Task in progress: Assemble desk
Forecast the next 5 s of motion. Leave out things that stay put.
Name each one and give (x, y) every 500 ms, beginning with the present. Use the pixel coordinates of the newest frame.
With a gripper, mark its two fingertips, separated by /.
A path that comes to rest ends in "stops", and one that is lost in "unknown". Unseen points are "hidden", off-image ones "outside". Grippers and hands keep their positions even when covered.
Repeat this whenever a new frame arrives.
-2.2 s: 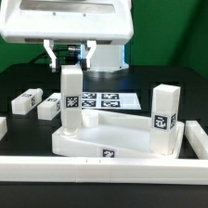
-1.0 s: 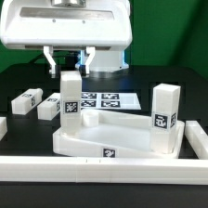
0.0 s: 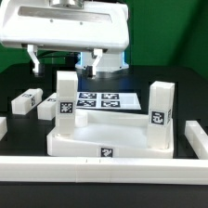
white table leg: (66, 105) (66, 105) (66, 105) (66, 105) (66, 105) (66, 105) (66, 105) (66, 105) (66, 105) (68, 105) (72, 105)
white square tabletop: (111, 135) (111, 135) (111, 135) (111, 135) (111, 135) (111, 135) (111, 135) (111, 135) (111, 135) (113, 135) (119, 135)
white table leg: (161, 116) (161, 116) (161, 116) (161, 116) (161, 116) (161, 116) (161, 116) (161, 116) (161, 116) (162, 116) (168, 115)
gripper: (44, 77)/(84, 79) (45, 65)/(87, 66) (53, 72)/(94, 70) (50, 65)/(90, 58) (57, 65)/(97, 55) (55, 70)/(94, 64) (51, 70)/(91, 68) (48, 79)/(88, 76) (47, 89)/(88, 85) (59, 89)/(77, 87) (59, 87)/(77, 85)

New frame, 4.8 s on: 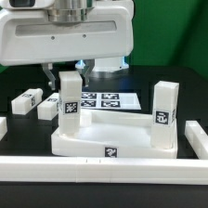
white table leg: (70, 105) (74, 104) (79, 104) (85, 105) (86, 106) (86, 106) (86, 106) (87, 106) stops
white square tabletop: (116, 135) (125, 135) (133, 134) (138, 134) stops
white table leg: (164, 115) (174, 114) (182, 111) (187, 110) stops
gripper: (59, 89)/(77, 87) (63, 87)/(80, 86) (72, 86)/(86, 87) (83, 88)/(92, 90) (77, 89)/(105, 91) (72, 91)/(109, 89) (68, 93)/(108, 89) (72, 95)/(103, 89) (79, 94)/(95, 90) (77, 93)/(95, 92) (78, 93)/(93, 94)

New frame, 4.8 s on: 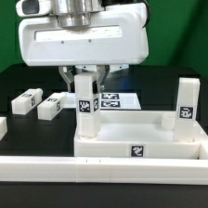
gripper: (78, 93)/(94, 93) (78, 93)/(92, 95) (70, 93)/(105, 94) (70, 96)/(110, 92) (73, 97)/(111, 91) (71, 97)/(97, 90) (77, 96)/(91, 92) (74, 96)/(90, 92) (75, 95)/(93, 93) (81, 94)/(95, 96) (82, 94)/(95, 97)

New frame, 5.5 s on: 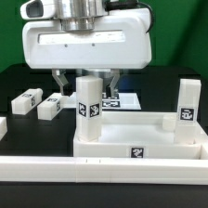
gripper: (71, 95)/(107, 97) (70, 97)/(111, 94) (73, 98)/(110, 92) (76, 98)/(104, 93) (83, 97)/(98, 94) (78, 97)/(97, 95) (79, 96)/(95, 97) (80, 95)/(96, 98) (70, 95)/(108, 98) (71, 98)/(113, 95) (73, 100)/(110, 94)

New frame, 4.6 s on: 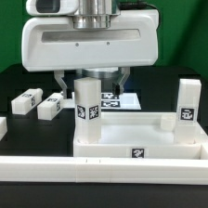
gripper: (72, 98)/(113, 95) (72, 100)/(109, 94) (82, 99)/(98, 96) (80, 98)/(97, 95) (78, 97)/(96, 97) (80, 96)/(96, 98) (83, 96)/(94, 99) (78, 94)/(101, 101) (71, 96)/(109, 99) (72, 99)/(112, 97) (71, 101)/(108, 96)

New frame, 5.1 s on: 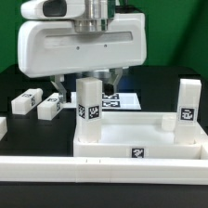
white table leg: (89, 111) (89, 111) (88, 111) (84, 111) (79, 110) (76, 110) stops
white square tabletop: (138, 137) (137, 137) (137, 137) (134, 138) (129, 139) (126, 139) stops
white table leg: (188, 112) (187, 112) (187, 112) (185, 115) (179, 119) (177, 120) stops
gripper: (69, 102)/(105, 96) (79, 100)/(95, 98) (78, 100)/(96, 98) (76, 99)/(94, 99) (69, 97)/(85, 100) (69, 97)/(84, 100) (78, 79)/(106, 84) (89, 79)/(119, 84) (99, 82)/(123, 87) (105, 84)/(123, 90) (121, 90)/(125, 99)

